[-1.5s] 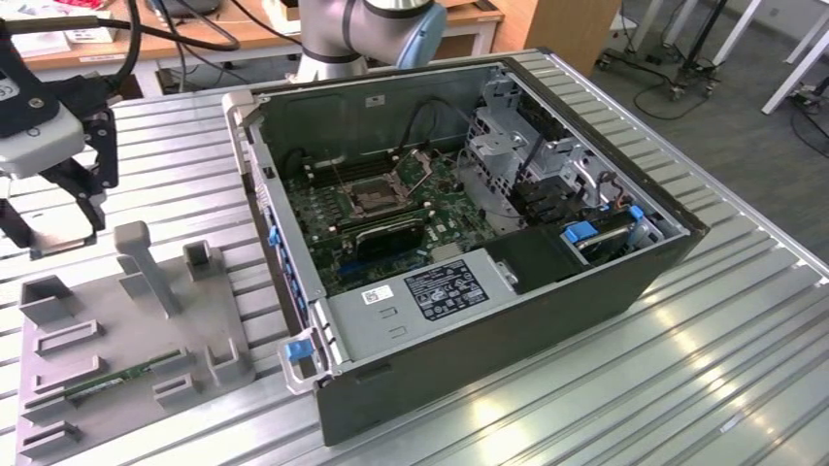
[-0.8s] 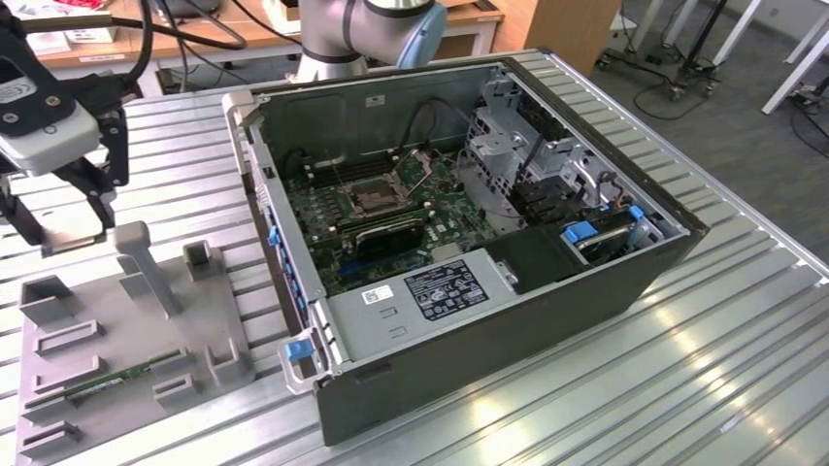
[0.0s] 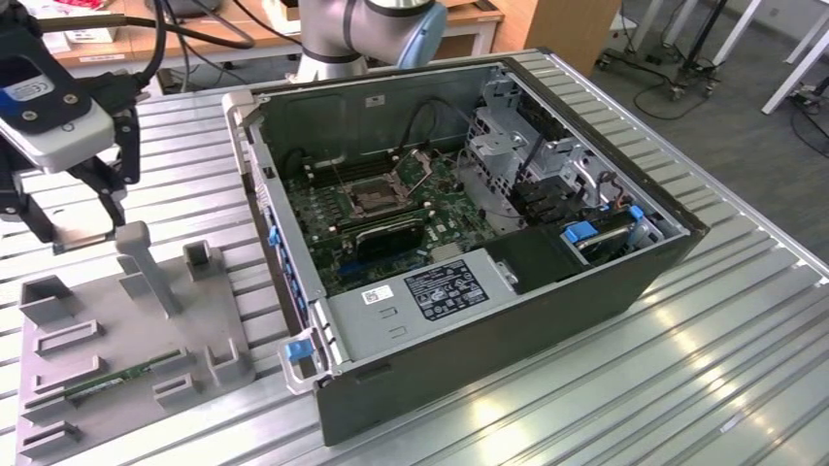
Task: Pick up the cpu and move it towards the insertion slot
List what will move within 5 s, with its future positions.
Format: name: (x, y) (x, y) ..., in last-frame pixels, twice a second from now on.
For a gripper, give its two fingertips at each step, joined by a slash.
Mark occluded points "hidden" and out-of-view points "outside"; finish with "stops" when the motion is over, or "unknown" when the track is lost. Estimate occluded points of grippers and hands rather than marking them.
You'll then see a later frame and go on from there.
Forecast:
silver square CPU: (84, 225) (91, 224) (97, 222) (104, 221) (110, 219) (111, 219) (112, 218) (117, 217) (126, 215) (134, 213) (142, 212)
gripper: (197, 287)/(145, 302) (203, 285)/(151, 300) (209, 283)/(157, 299) (215, 282)/(164, 297) (220, 280)/(170, 295) (221, 280)/(171, 295) (222, 280)/(172, 295) (226, 279)/(175, 293) (232, 277)/(182, 292) (239, 275)/(190, 289) (247, 273)/(198, 287)

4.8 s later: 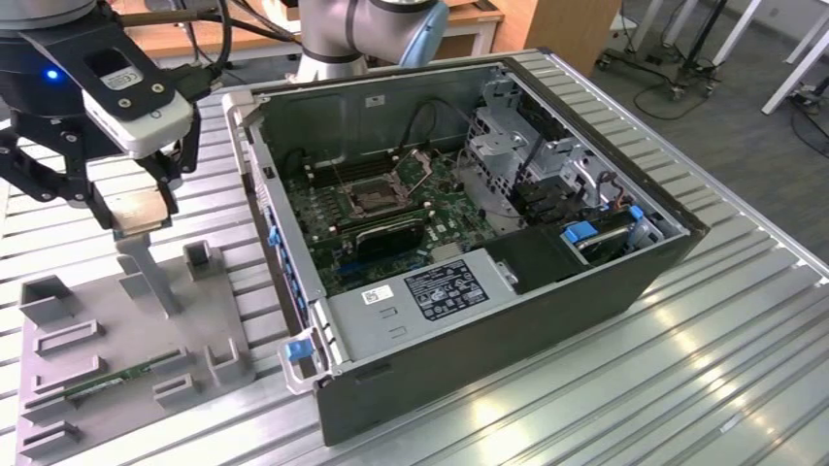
silver square CPU: (139, 212) (148, 210) (158, 209) (167, 207) (171, 206) (172, 206) (172, 206) (177, 205) (182, 204) stops
gripper: (244, 274)/(195, 288) (252, 272)/(203, 286) (259, 270)/(212, 283) (266, 268)/(219, 281) (270, 267)/(223, 280) (270, 267)/(224, 280) (270, 267)/(224, 280) (274, 265)/(228, 279) (280, 264)/(234, 277) stops

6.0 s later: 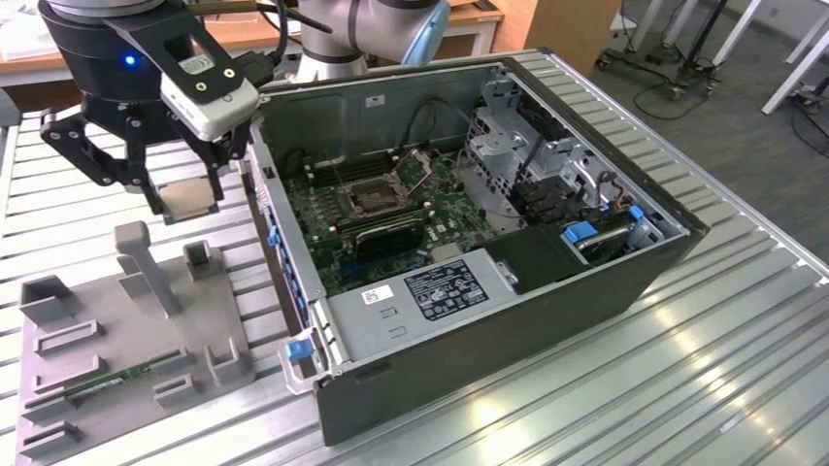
silver square CPU: (187, 199) (190, 199) (193, 198) (196, 198) (199, 197) (201, 197) (204, 196) (207, 195) stops
gripper: (284, 260)/(238, 274) (285, 260)/(240, 273) (288, 259)/(243, 272) (291, 258)/(246, 271) (294, 258)/(249, 271) (295, 257)/(251, 270) (296, 257)/(252, 270) (301, 256)/(256, 269) stops

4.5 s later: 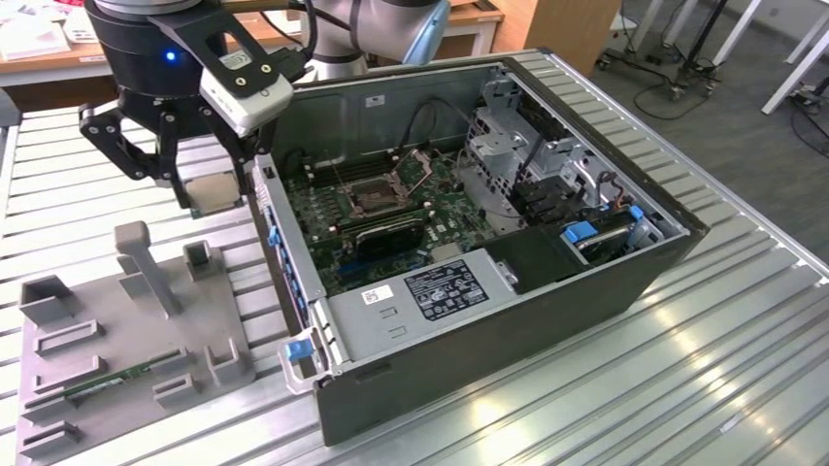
silver square CPU: (214, 194) (214, 194) (213, 193) (212, 192) (215, 191) (218, 190) (223, 189) (228, 188) (233, 187) (239, 185) (245, 183)
gripper: (305, 254)/(261, 267) (305, 254)/(262, 267) (305, 252)/(261, 265) (305, 252)/(261, 265) (307, 251)/(263, 264) (310, 251)/(266, 263) (314, 249)/(271, 262) (319, 248)/(276, 261) (323, 247)/(281, 259) (327, 246)/(285, 258) (332, 245)/(290, 257)

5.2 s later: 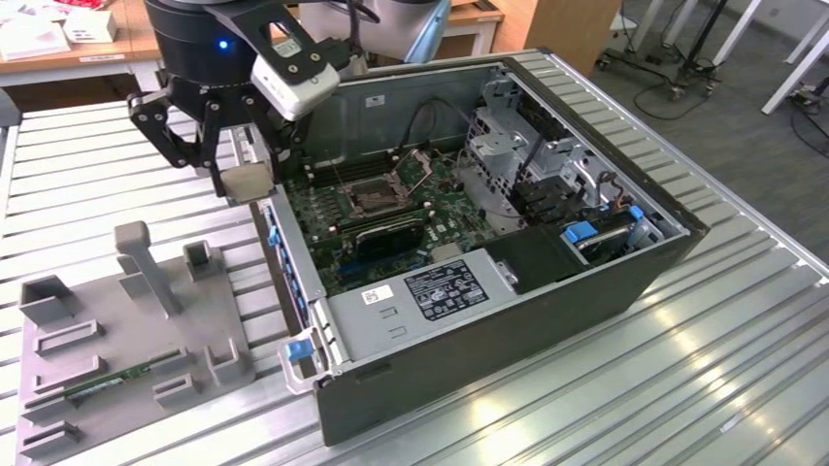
silver square CPU: (247, 183) (254, 182) (263, 180) (271, 178) (278, 176) (282, 175) (287, 174) (291, 174) (294, 173) stops
gripper: (334, 244)/(292, 256) (340, 242)/(298, 254) (346, 241)/(305, 252) (353, 239)/(313, 250) (360, 237)/(320, 248) (365, 235)/(326, 247) (370, 234)/(331, 245) stops

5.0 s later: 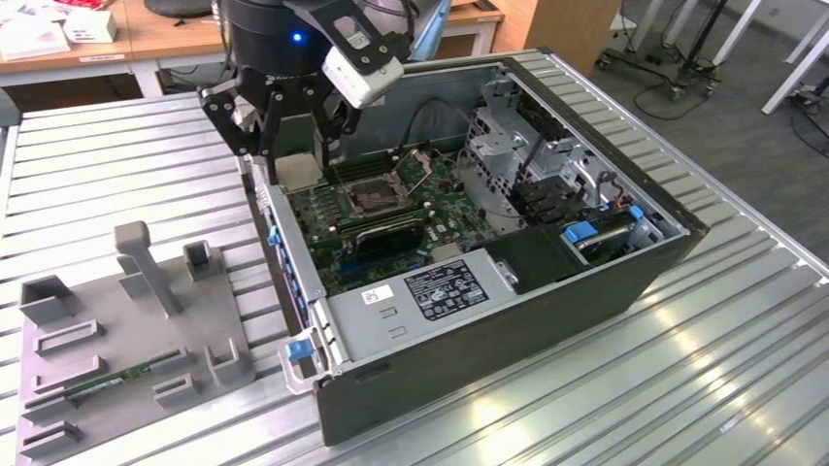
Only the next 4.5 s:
silver square CPU: (298, 172) (309, 169) (320, 167) (334, 164) (348, 161) (363, 158) (376, 155) (386, 154) (396, 152) (404, 150)
gripper: (375, 233)/(337, 244) (384, 230)/(346, 241) (395, 227)/(358, 238) (406, 224)/(370, 234) (418, 221)/(382, 231) (429, 218)/(394, 228) (439, 215)/(405, 225) (449, 212)/(416, 222) (457, 210)/(424, 220) (463, 208)/(431, 218)

